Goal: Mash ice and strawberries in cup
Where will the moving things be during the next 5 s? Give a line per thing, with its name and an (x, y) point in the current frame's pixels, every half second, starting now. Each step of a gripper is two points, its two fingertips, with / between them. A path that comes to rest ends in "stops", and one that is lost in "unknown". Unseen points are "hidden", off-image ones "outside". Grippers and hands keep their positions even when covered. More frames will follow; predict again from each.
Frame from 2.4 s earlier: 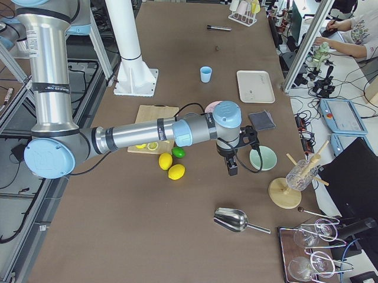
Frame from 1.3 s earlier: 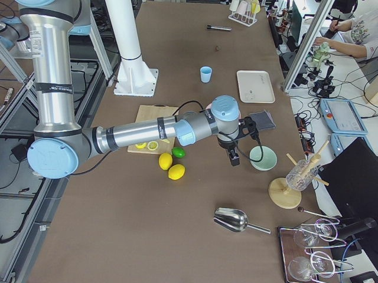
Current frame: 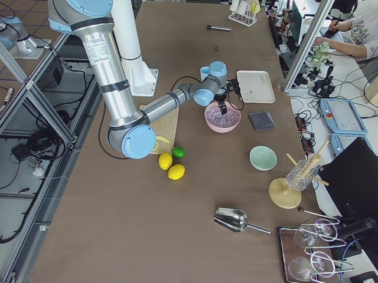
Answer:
clear ice cube: (221, 116) (221, 116) (221, 116) (221, 116) (221, 116) (221, 116) (223, 112) (220, 90) (217, 63) (208, 63) (207, 67)
robot's right gripper: (219, 102)/(223, 113) (219, 108)/(222, 118) (219, 109)/(222, 119) (218, 106)/(221, 116) (217, 109)/(220, 119) (218, 112)/(219, 117) (220, 110)/(221, 114) (225, 90)/(226, 94) (218, 61)/(219, 64) (208, 60)/(208, 62) (207, 64)/(207, 67)

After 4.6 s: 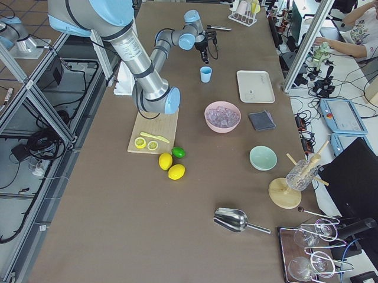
robot's right gripper: (207, 60)/(207, 63) (207, 64)/(207, 67) (207, 67)/(207, 70) (210, 61)/(211, 69) (221, 67)/(224, 76) (223, 93)/(229, 102) (223, 106)/(232, 114) (224, 115)/(234, 121) (220, 113)/(229, 119) (218, 115)/(228, 120) (220, 118)/(229, 122)

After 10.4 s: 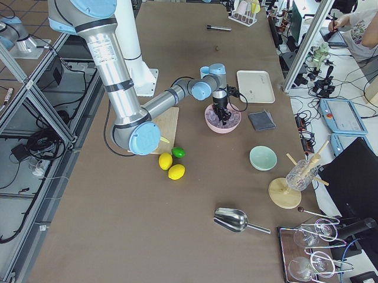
clear ice cube: (224, 124) (225, 106) (225, 88) (214, 72) (209, 65) (210, 67) (210, 69) hidden hidden hidden hidden
robot's left gripper: (232, 10)/(229, 16) (232, 11)/(229, 16) (232, 11)/(230, 16) (233, 11)/(230, 16) (233, 11)/(230, 16) (233, 11)/(230, 17) (233, 12)/(231, 17) (233, 13)/(230, 19) (233, 17)/(230, 22) stops
robot's right gripper: (221, 122)/(224, 125) (223, 114)/(226, 116) (222, 79)/(224, 81) (211, 61)/(212, 64) (207, 63)/(208, 65) (207, 65)/(208, 67) (209, 63)/(212, 69) (219, 78)/(226, 85) (221, 105)/(231, 114) (220, 117)/(229, 126) (221, 115)/(227, 125)

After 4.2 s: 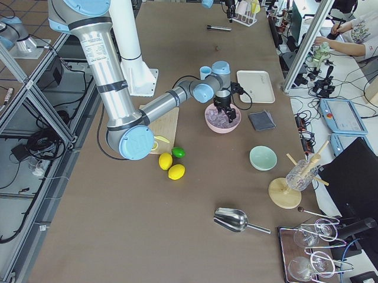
robot's right gripper: (220, 114)/(230, 122) (220, 116)/(228, 125) (221, 114)/(226, 124) (222, 116)/(226, 127) (222, 118)/(227, 128) (224, 119)/(228, 128) (225, 122)/(227, 126) (226, 122)/(227, 125) (226, 122)/(227, 124) (227, 118)/(229, 125) (226, 118)/(229, 126)

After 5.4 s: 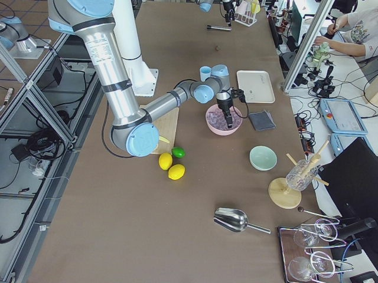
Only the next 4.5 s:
robot's right gripper: (227, 119)/(230, 127) (228, 122)/(231, 129) (229, 123)/(232, 130) (230, 124)/(231, 128) (230, 119)/(232, 123) (222, 92)/(224, 95) (210, 67)/(210, 70) (207, 66)/(207, 69) (206, 65)/(206, 69) (211, 58)/(212, 67)

